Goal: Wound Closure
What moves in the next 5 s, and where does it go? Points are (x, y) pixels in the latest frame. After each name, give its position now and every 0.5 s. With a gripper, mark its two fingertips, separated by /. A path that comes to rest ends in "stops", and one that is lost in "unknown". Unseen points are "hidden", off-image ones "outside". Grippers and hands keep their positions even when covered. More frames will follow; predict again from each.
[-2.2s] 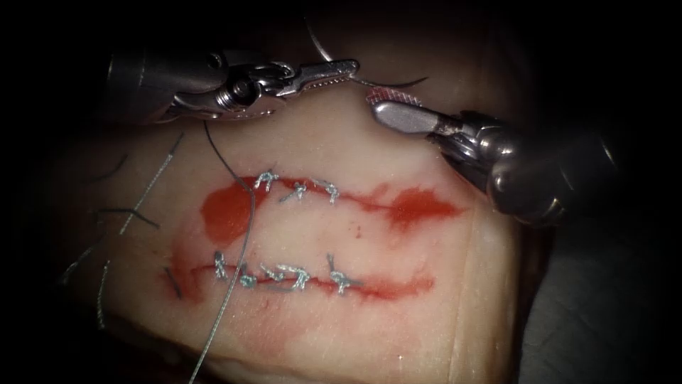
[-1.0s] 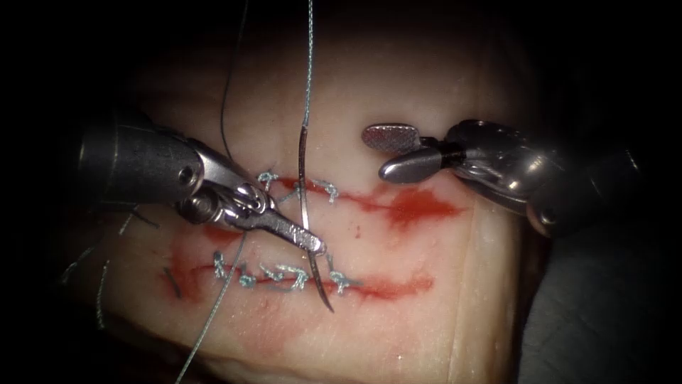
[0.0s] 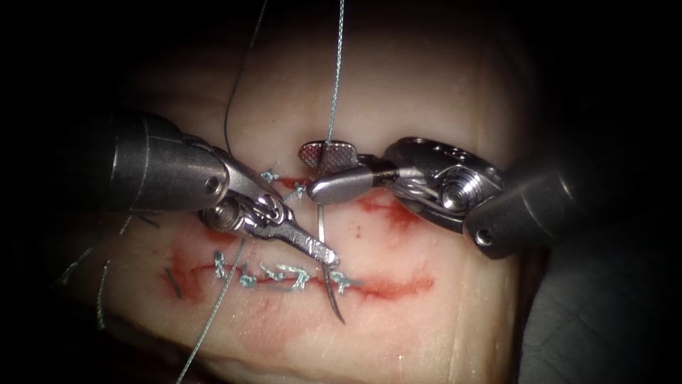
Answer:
curved suture needle: (323, 234) (342, 208) (389, 159) (408, 119) (404, 119) (407, 128) (391, 143) (377, 150) (365, 151) (359, 153) (358, 156)
teal suture thread: (245, 149) (248, 152) (254, 159) (265, 154) (268, 152) (268, 149) (268, 145) (264, 149) (259, 157) (254, 161) (248, 164)
left gripper: (337, 258)/(331, 263) (310, 229)/(322, 230) (239, 168)/(293, 156) (304, 194)/(314, 174) (359, 237)/(358, 215) (382, 220)/(380, 213) (376, 233)/(374, 225) (373, 238)/(371, 229) stops
right gripper: (310, 191)/(300, 153) (322, 153)/(323, 139) (381, 96)/(389, 82) (413, 55)/(424, 42) (412, 55)/(426, 39) (405, 66)/(417, 48) (376, 86)/(386, 68) (353, 103)/(361, 86) (335, 119)/(339, 103) (326, 128)/(329, 112) (324, 133)/(326, 116)

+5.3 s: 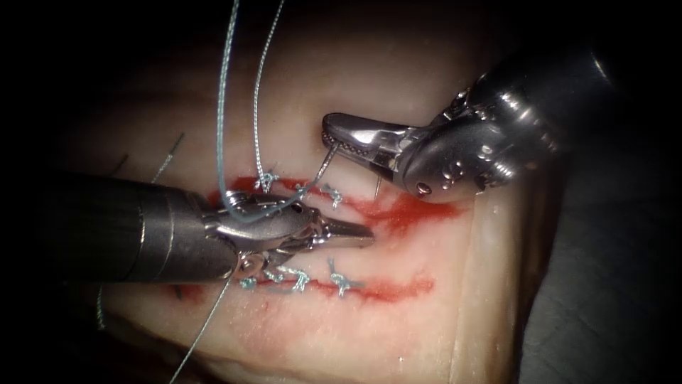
curved suture needle: (357, 158) (353, 164) (351, 167) (351, 166) (344, 173) (340, 170) (341, 156) (341, 152) (339, 163) (339, 169) (340, 173)
teal suture thread: (245, 165) (240, 169) (236, 170) (234, 171) (218, 184) (213, 188) (222, 181) (227, 181) (227, 189) stops
right gripper: (323, 135)/(325, 118) (319, 144)/(320, 127) (316, 150)/(317, 133) (316, 148)/(317, 131) (306, 165)/(307, 149) (302, 165)/(303, 150) (306, 146)/(306, 130) (308, 139)/(307, 122) (305, 150)/(304, 133) (305, 158)/(303, 142) (306, 163)/(305, 147)

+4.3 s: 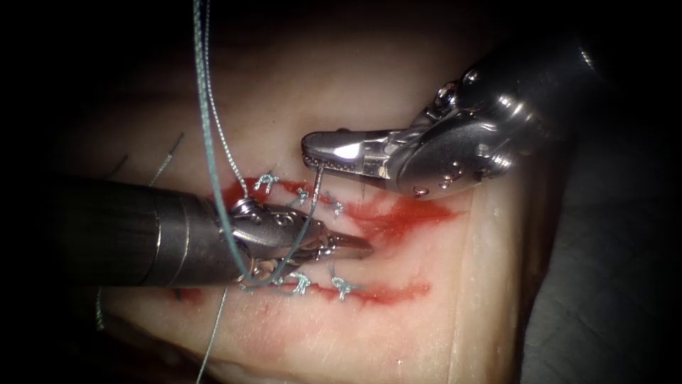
curved suture needle: (338, 167) (340, 172) (340, 174) (340, 174) (341, 176) (341, 186) (344, 185) (352, 172) (359, 171) (364, 178) (368, 180)
teal suture thread: (228, 191) (229, 191) (227, 192) (224, 196) (226, 197) (228, 201) (229, 198) (236, 181) (245, 164) (247, 152) (246, 148)
right gripper: (304, 156)/(303, 140) (306, 161)/(305, 145) (306, 165)/(305, 149) (306, 167)/(305, 151) (306, 170)/(305, 154) (305, 180)/(304, 164) (308, 178)/(307, 163) (316, 159)/(315, 143) (323, 147)/(325, 130) (329, 143)/(332, 126) (338, 133)/(342, 116)

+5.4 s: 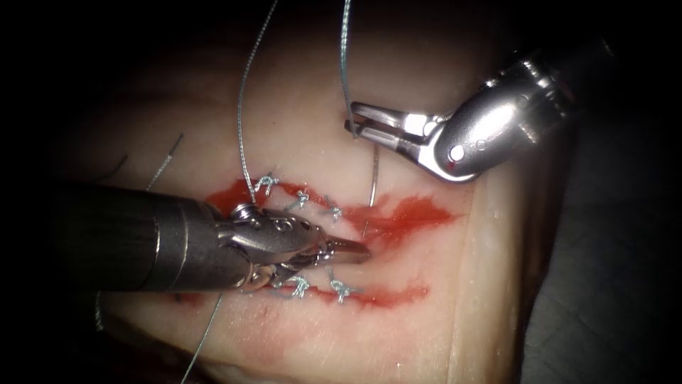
curved suture needle: (372, 181) (371, 187) (368, 183) (372, 178) (373, 175) (372, 176) (347, 181) (311, 137) (243, 62) hidden (338, 115)
teal suture thread: (245, 146) (247, 147) (254, 133) (256, 130) (256, 130) (257, 131) (257, 132) (248, 127) (233, 114) (219, 91) (217, 73)
left gripper: (370, 257)/(367, 249) (355, 257)/(353, 247) (336, 272)/(326, 224) (332, 266)/(340, 210) (353, 241)/(367, 198) (371, 231)/(379, 214) (361, 219)/(359, 207) (315, 121)/(313, 129) (222, 18)/(227, 25) (259, 67)/(263, 67) (350, 189)/(353, 173)
right gripper: (345, 125)/(351, 108) (351, 131)/(355, 113) (358, 130)/(362, 117) (365, 126)/(370, 114) (365, 127)/(370, 116) (364, 137)/(373, 119) (364, 150)/(389, 102) (376, 123)/(406, 75) (374, 124)/(404, 77) (384, 119)/(410, 78) (401, 119)/(416, 95)

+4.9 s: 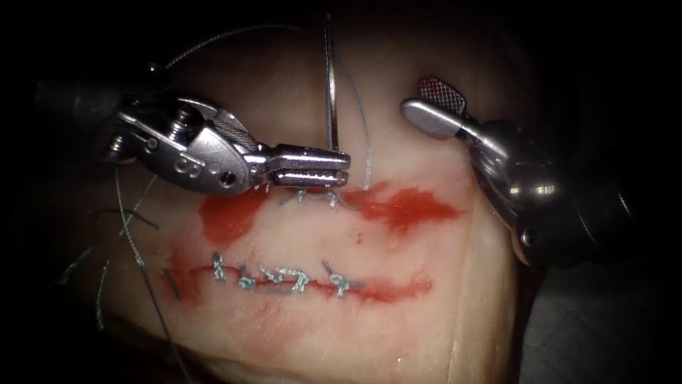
curved suture needle: (331, 109) (363, 139) (376, 179) (375, 186) (374, 193) (373, 207) (373, 222) (378, 222) (389, 210) (404, 198) (403, 205)
teal suture thread: (210, 69) (245, 85) (250, 91) (246, 91) (242, 91) (240, 92) (240, 94) (240, 95) (243, 94) (254, 91) (256, 91)
left gripper: (347, 178)/(350, 161) (360, 235)/(367, 219) (374, 269)/(380, 252) (376, 277)/(383, 260) (378, 285)/(386, 269) (376, 296)/(384, 280) (368, 308)/(380, 284) (349, 317)/(380, 253) (321, 305)/(359, 213) (301, 262)/(310, 201) (305, 259)/(306, 210)
right gripper: (402, 107)/(421, 81) (397, 170)/(395, 153) (380, 166)/(384, 149) (379, 173)/(381, 152) (378, 179)/(377, 156) (373, 185)/(372, 161) (367, 188)/(365, 166) (365, 182)/(365, 167) (373, 158)/(376, 149) (397, 138)/(399, 120) (396, 146)/(397, 123)

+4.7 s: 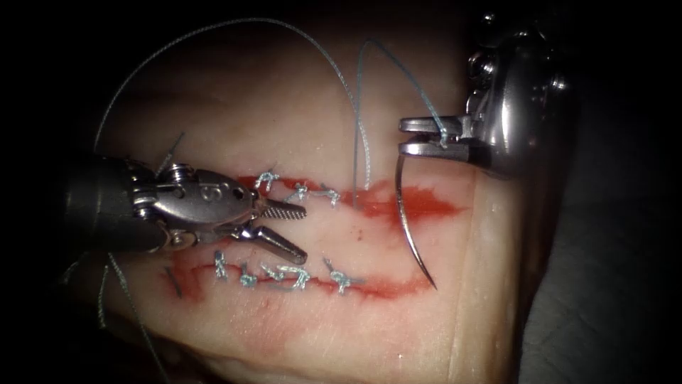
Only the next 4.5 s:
curved suture needle: (406, 206) (401, 204) (390, 230) (386, 241) stops
teal suture thread: (256, 91) (256, 91) (252, 100) stops
right gripper: (400, 148)/(401, 125) (394, 145)/(395, 122) (379, 184)/(377, 162) (373, 199)/(370, 178) stops

